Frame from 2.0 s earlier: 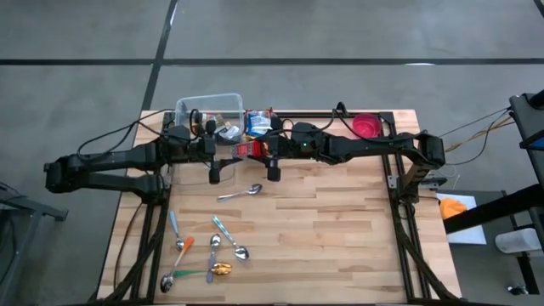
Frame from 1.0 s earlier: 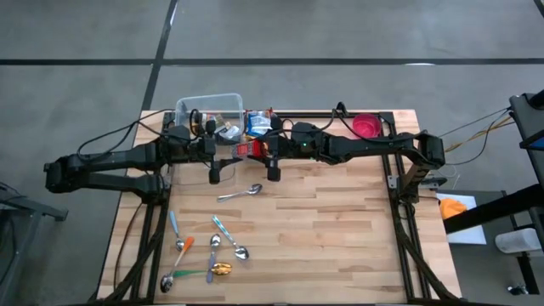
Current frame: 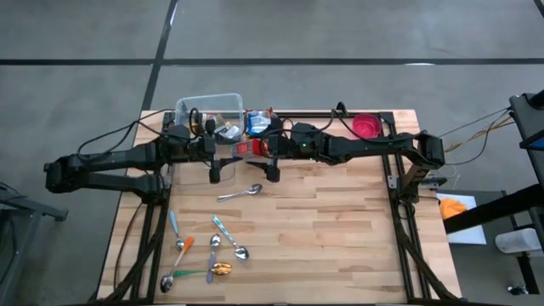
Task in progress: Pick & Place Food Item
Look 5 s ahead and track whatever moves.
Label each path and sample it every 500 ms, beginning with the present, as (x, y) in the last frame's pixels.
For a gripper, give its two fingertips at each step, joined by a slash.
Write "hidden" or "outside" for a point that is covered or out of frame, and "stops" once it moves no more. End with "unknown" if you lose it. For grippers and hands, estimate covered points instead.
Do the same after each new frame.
spice jar with red lid: (247, 148) (247, 148) (247, 149) (240, 131) (227, 117) (205, 107) (192, 105) (193, 111) hidden (201, 124) (200, 124)
robot's left gripper: (240, 144)/(242, 157) (240, 144)/(241, 157) (240, 144)/(241, 157) (237, 135)/(240, 148) (209, 109)/(219, 117) (190, 104)/(201, 108) (184, 111)/(195, 113) (189, 118)/(200, 120) (191, 119)/(204, 121) (191, 120)/(204, 123) (194, 111)/(207, 116)
robot's right gripper: (247, 161)/(250, 138) (247, 162)/(250, 138) (266, 164)/(267, 140) (295, 169)/(294, 146) stops

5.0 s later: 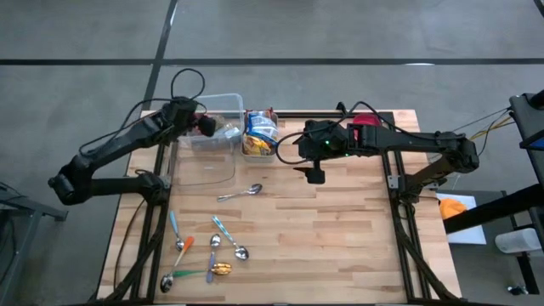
robot's left gripper: (194, 111)/(207, 116) (217, 131)/(226, 140) (226, 163)/(235, 170) (229, 195)/(239, 200) (226, 225)/(235, 231) (228, 220)/(237, 228) (228, 215)/(238, 217) (224, 223)/(237, 223) (226, 245)/(239, 236) (230, 246)/(239, 240) (231, 246)/(238, 240)

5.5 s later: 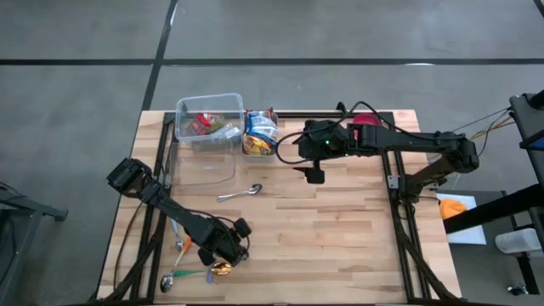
spoon with patterned light blue handle: (231, 238) (232, 237) (233, 231) (236, 221) (242, 204) (228, 181) (208, 170) hidden hidden hidden hidden
robot's left gripper: (231, 244)/(236, 241) (234, 241)/(234, 240) (234, 241)/(234, 241) (239, 229)/(239, 229) (247, 210)/(247, 210) (230, 184)/(230, 184) (214, 170)/(214, 170) (205, 165)/(205, 165) (207, 171)/(207, 171) (208, 180)/(208, 180) (207, 182)/(209, 179)

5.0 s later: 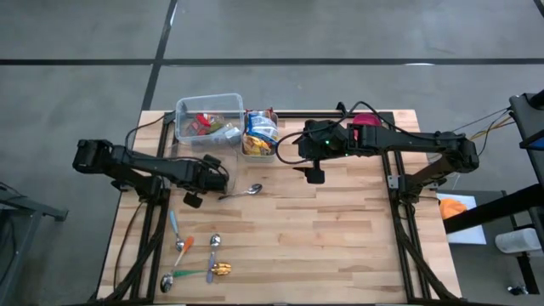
robot's left gripper: (207, 182)/(209, 179) (204, 177)/(209, 169) (211, 165)/(220, 163) (233, 173)/(239, 180) (246, 190)/(250, 199) (248, 191)/(252, 199) (251, 182)/(256, 190) (258, 177)/(264, 185) (256, 178)/(261, 186) (255, 187)/(260, 196) (259, 194)/(263, 203)

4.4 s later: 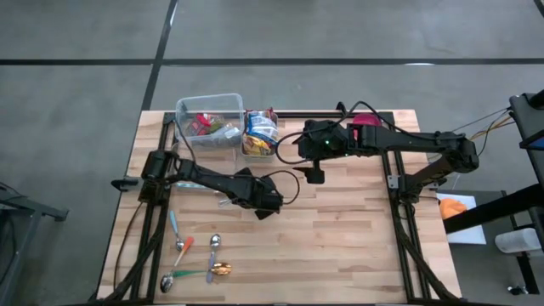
spoon with patterned light blue handle: (203, 187) (203, 187) (203, 187) (202, 186) (208, 195) (213, 200) (216, 201) (216, 201) (215, 192) (211, 184) (209, 183)
shallow clear plastic container: (206, 172) (205, 172) (205, 172) (205, 171) (210, 182) (211, 188) (212, 189) (212, 190) (211, 180) (207, 173) (206, 172)
plain silver spoon: (241, 195) (241, 194) (241, 194) (244, 193) (247, 208) (247, 212) hidden (248, 215) stops
robot's left gripper: (255, 185)/(260, 193) (258, 198)/(262, 206) (255, 173)/(260, 181) (255, 179)/(260, 187) (260, 194)/(264, 202) (259, 189)/(263, 198) (256, 211)/(259, 221) (241, 221)/(246, 229) (226, 203)/(232, 210) (215, 191)/(221, 199) (209, 185)/(214, 193)

